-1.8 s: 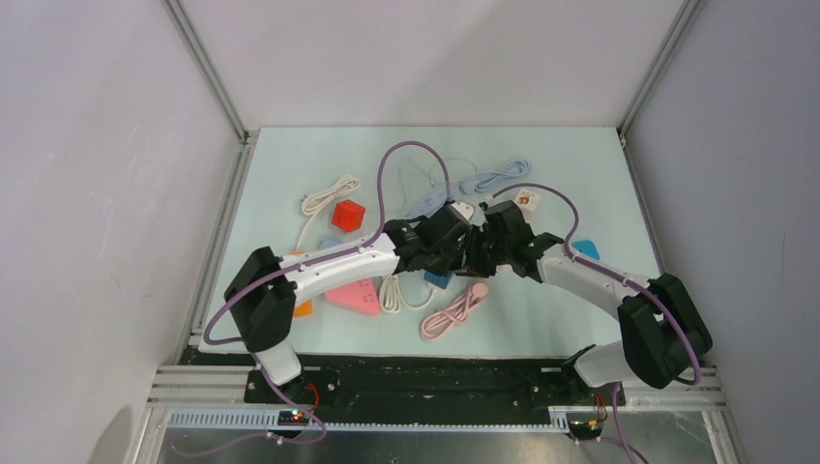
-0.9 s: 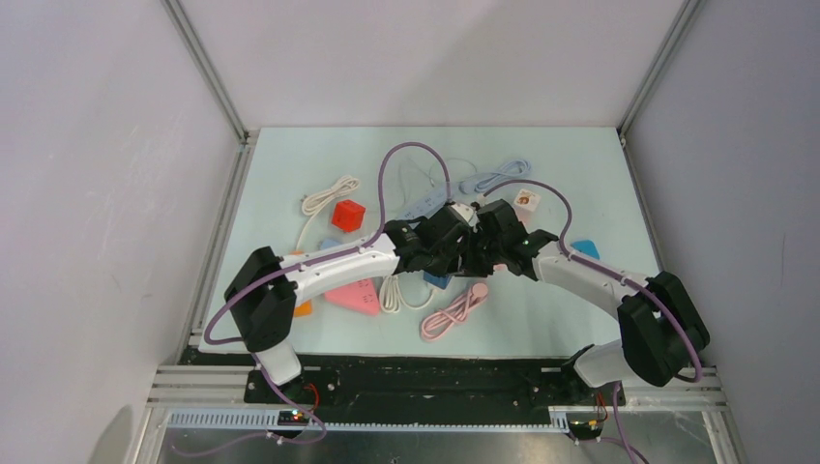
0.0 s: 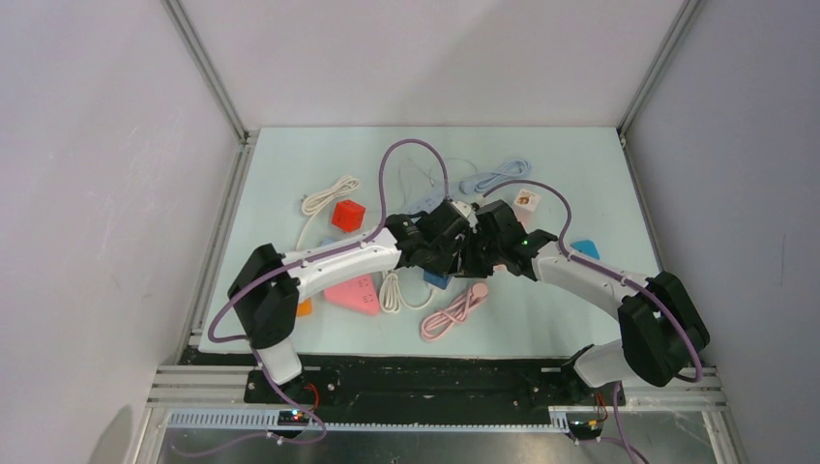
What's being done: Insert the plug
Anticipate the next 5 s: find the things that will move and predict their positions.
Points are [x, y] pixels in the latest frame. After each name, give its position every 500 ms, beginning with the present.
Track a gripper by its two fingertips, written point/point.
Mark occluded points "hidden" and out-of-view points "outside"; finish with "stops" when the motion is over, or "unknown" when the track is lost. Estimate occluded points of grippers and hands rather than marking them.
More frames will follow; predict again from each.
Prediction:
robot's left gripper: [429, 260]/[443, 268] [428, 259]/[442, 266] [433, 260]/[440, 263] [436, 263]/[439, 264] [436, 264]/[440, 265] [437, 263]/[440, 265] [431, 248]/[450, 258] [396, 227]/[434, 240] [322, 253]/[361, 251] [328, 284]/[360, 270] [337, 306]/[358, 283]
robot's right gripper: [446, 272]/[454, 274] [446, 272]/[454, 274] [445, 272]/[452, 274] [445, 272]/[452, 273] [445, 272]/[452, 274] [445, 272]/[454, 274] [446, 267]/[459, 270] [470, 253]/[491, 259] [447, 237]/[474, 237] [401, 224]/[426, 218] [406, 222]/[429, 217]

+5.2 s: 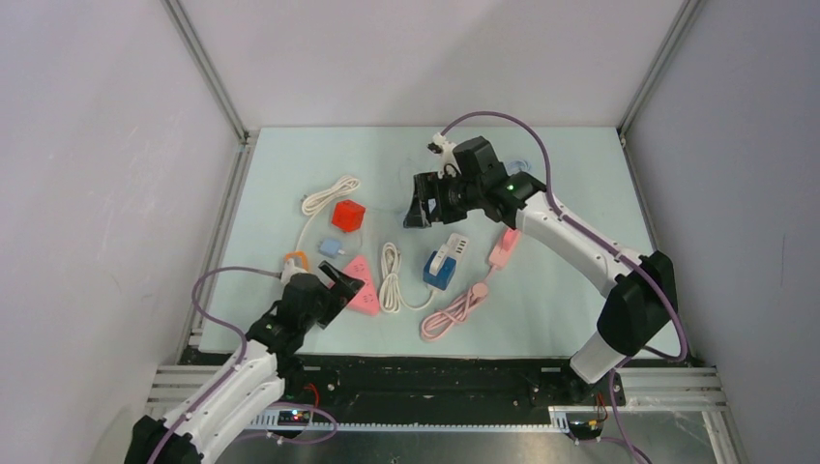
pink triangular power strip: [355, 290] [360, 280] [358, 251] [353, 216] [361, 189] [377, 167] [395, 147] [436, 163] [442, 185] [440, 191] [437, 191]
robot's left gripper: [341, 305]/[361, 283] [348, 293]/[362, 275] [348, 281]/[351, 277] [335, 234]/[340, 230] [349, 169]/[354, 164] [364, 155]/[367, 149] [366, 161]/[376, 138] [363, 197]/[381, 174] [369, 221]/[387, 206] stops
robot's right gripper: [406, 223]/[429, 218] [410, 222]/[433, 217] [409, 217]/[431, 213] [412, 198]/[434, 199] [406, 157]/[422, 174] [387, 141]/[394, 154] [394, 142]/[396, 148] [434, 158]/[439, 166] [443, 179]/[448, 187] [439, 185]/[444, 194] [438, 183]/[443, 191]

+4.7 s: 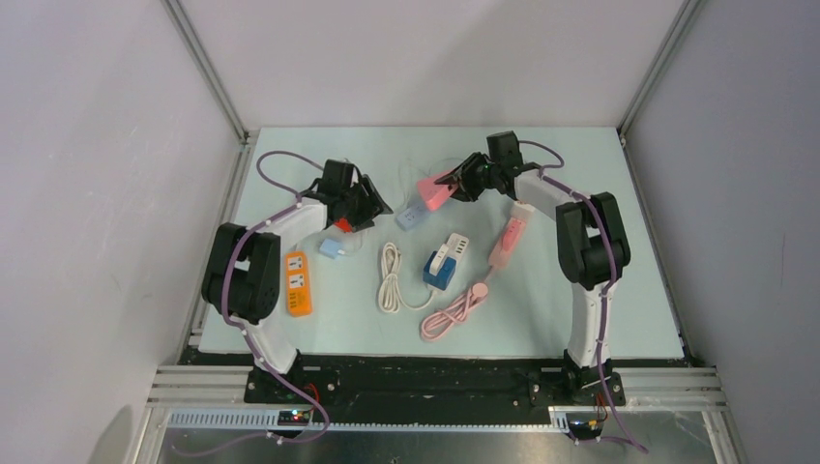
pink triangular power strip: [437, 190] [437, 192] [438, 193] [439, 194] [440, 199] [441, 204] [442, 204] [443, 205] [444, 214] stops
robot's left gripper: [375, 222]/[391, 211] [375, 222]/[391, 211] [375, 221]/[392, 211] [377, 222]/[393, 211] [377, 222]/[393, 211] [381, 210]/[397, 199] [398, 193]/[414, 183] [418, 194]/[429, 189] [436, 200]/[441, 197] [437, 201]/[442, 199] [416, 184]/[424, 181]
robot's right gripper: [438, 183]/[443, 191] [438, 184]/[443, 192] [438, 187]/[443, 195] [440, 190]/[444, 199] [441, 194]/[445, 204] [443, 201]/[448, 213] [446, 202]/[451, 214] [444, 203]/[450, 214] [448, 218]/[458, 233] [451, 218]/[466, 238] [457, 210]/[471, 223]

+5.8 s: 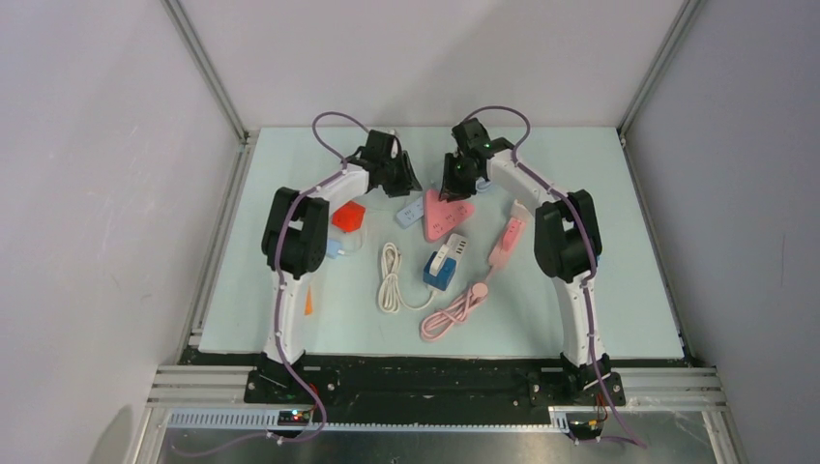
robot's left gripper: [412, 192]/[422, 188] [413, 198]/[421, 196] [415, 199]/[421, 196] [416, 199]/[421, 197] [419, 206]/[423, 205] [419, 207]/[423, 205] [419, 207]/[423, 205] [416, 204]/[420, 203] [419, 186]/[423, 184] [367, 195]/[394, 189] [332, 191]/[366, 198]

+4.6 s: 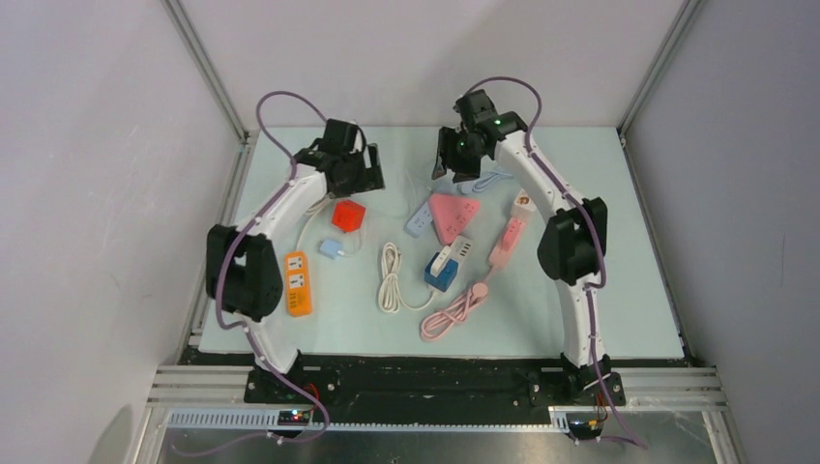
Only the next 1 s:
robot's left gripper: [351, 193]/[382, 187] [332, 192]/[365, 202] [333, 212]/[360, 221]

